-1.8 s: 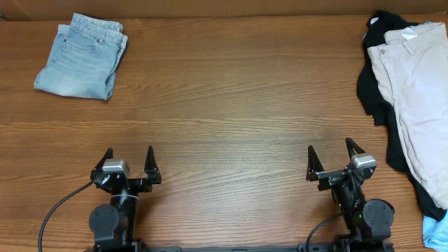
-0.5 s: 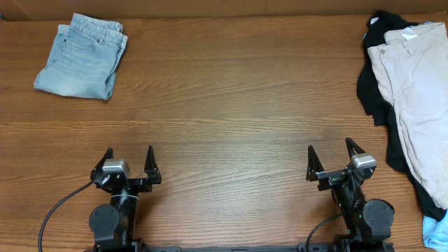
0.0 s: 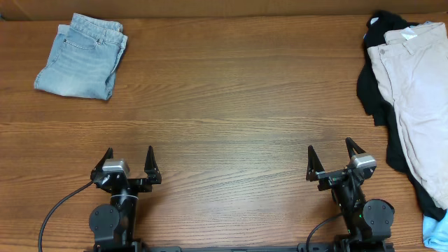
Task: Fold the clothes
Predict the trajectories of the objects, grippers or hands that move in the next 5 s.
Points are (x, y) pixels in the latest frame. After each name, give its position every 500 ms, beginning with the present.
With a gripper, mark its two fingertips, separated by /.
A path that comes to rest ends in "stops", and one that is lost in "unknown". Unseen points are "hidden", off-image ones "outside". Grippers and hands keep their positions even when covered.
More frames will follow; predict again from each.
robot's left gripper: (113, 149)/(150, 147) (113, 149)/(150, 147) (113, 149)/(150, 147) (113, 149)/(150, 147) (113, 149)/(150, 147) (113, 149)/(150, 147) (110, 143)/(151, 145) (95, 118)/(141, 121) (100, 87)/(141, 86) (112, 89)/(149, 87) (114, 87)/(150, 84)
robot's right gripper: (310, 147)/(346, 139) (310, 147)/(346, 139) (310, 147)/(346, 139) (310, 147)/(346, 139) (310, 147)/(346, 139) (311, 146)/(347, 139) (320, 142)/(361, 133) (339, 123)/(389, 111) (324, 75)/(366, 69) (383, 67)/(414, 86) (394, 113)/(414, 135)

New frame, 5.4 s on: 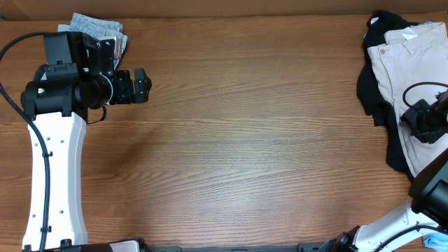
beige shorts: (425, 105) (425, 105) (361, 117) (297, 130) (284, 132) (284, 132) (279, 128) (270, 124) (267, 128) (264, 126) (252, 117)
robot's left gripper: (113, 86)/(150, 83) (113, 84)/(150, 82) (113, 81)/(149, 79) (113, 81)/(149, 79) (115, 83)/(151, 80) (115, 83)/(151, 80) (112, 73)/(148, 71) (55, 64)/(94, 55) (106, 67)/(142, 69) (159, 92)/(187, 94) (171, 106)/(192, 99)
robot's right gripper: (403, 121)/(413, 132) (407, 127)/(407, 127) (347, 80)/(347, 80) (246, 109)/(265, 107) (317, 83)/(342, 92) (316, 100)/(319, 102) (284, 81)/(284, 81) (161, 131)/(179, 124) (243, 95)/(267, 98) (264, 87)/(290, 91) (267, 86)/(293, 90)

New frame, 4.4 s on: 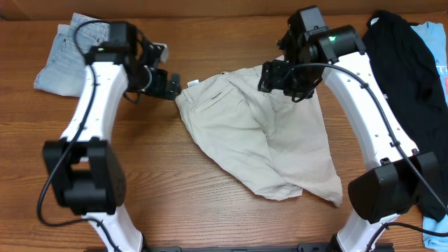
beige shorts: (267, 128) (255, 119) (242, 109) (230, 100) (195, 77) (181, 67) (181, 66) (193, 64) (230, 60) (245, 74) (243, 73)
robot's left gripper: (153, 87)/(182, 92) (169, 107)/(192, 100) (185, 99)/(186, 99) (167, 28)/(168, 28) outside outside outside outside outside (126, 14)/(126, 14) (118, 12)/(118, 12)
robot's right gripper: (261, 89)/(286, 93) (267, 86)/(293, 90) (268, 86)/(292, 90) (259, 99)/(283, 103) (223, 130)/(244, 128) (182, 149)/(202, 145) (174, 137)/(190, 132) (190, 137)/(190, 137) (296, 78)/(296, 78) (380, 60)/(380, 60) (384, 37)/(384, 37)

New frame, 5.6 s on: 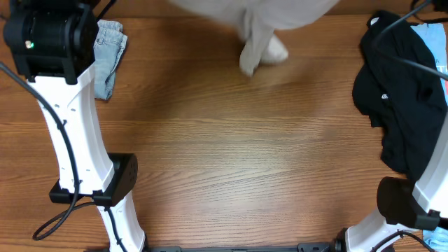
beige shorts: (253, 6) (244, 53) (223, 85) (228, 95) (233, 122) (229, 131) stops
robot's left gripper: outside (147, 20)/(147, 20) (152, 74)/(152, 74) (151, 117)/(151, 117) (165, 170)/(171, 169) (163, 160)/(199, 157) (119, 106)/(153, 97) (120, 99)/(146, 92) (130, 95)/(140, 92) (142, 93)/(142, 93) (153, 96)/(153, 96)
robot's right gripper: outside (335, 41)/(335, 41) (299, 97)/(299, 97) (303, 113)/(303, 113) (303, 162)/(312, 165) (295, 118)/(319, 123) (295, 89)/(319, 91) (297, 91)/(317, 92) (301, 91)/(317, 92) (302, 91)/(315, 92) (299, 74)/(311, 75)

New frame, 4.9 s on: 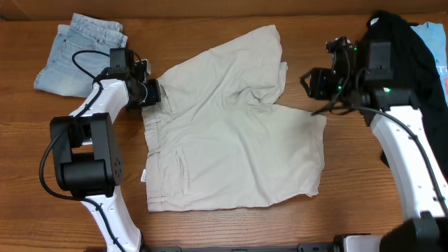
beige shorts: (229, 131) (227, 129) (225, 129) (225, 129) (225, 129) (225, 129) (225, 129) (225, 129) (244, 127) (247, 128) (251, 129)
robot's left gripper: (156, 97)/(156, 97) (118, 79)/(131, 74) (131, 67)/(153, 62) (135, 67)/(157, 62) (135, 67)/(157, 62) (135, 66)/(156, 62) (135, 67)/(156, 63) (135, 67)/(156, 63) (135, 65)/(156, 61) (137, 65)/(157, 61) (182, 87)/(183, 87)
robot's right gripper: (301, 79)/(313, 79) (289, 66)/(302, 67) (283, 72)/(296, 74) (273, 73)/(282, 74) (276, 74)/(285, 76) (286, 71)/(295, 74) (278, 73)/(286, 76) (281, 77)/(281, 77) (329, 91)/(329, 91) (332, 97)/(344, 108) (344, 77)/(356, 84)

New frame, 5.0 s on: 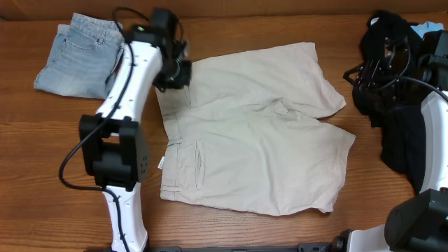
beige shorts: (251, 129) (250, 128) (247, 125) (235, 122) (233, 121) (233, 121) (233, 121) (233, 121) (233, 121) (233, 118) (232, 116)
robot's left gripper: (182, 87)/(183, 87) (182, 101)/(182, 101) (163, 72)/(163, 72) (134, 62)/(149, 63) (127, 37)/(160, 35) (140, 123)/(182, 117) (141, 191)/(163, 171) (156, 200)/(171, 182) (163, 191)/(168, 185) (160, 176)/(162, 174) (157, 171)/(159, 169)
robot's right gripper: (344, 77)/(356, 84) (344, 80)/(354, 84) (323, 83)/(335, 86) (321, 91)/(335, 96) (341, 101)/(365, 111) (361, 145)/(398, 174) (344, 151)/(376, 180) (331, 157)/(357, 182) (328, 169)/(349, 191) (311, 181)/(329, 200) (288, 189)/(306, 207)

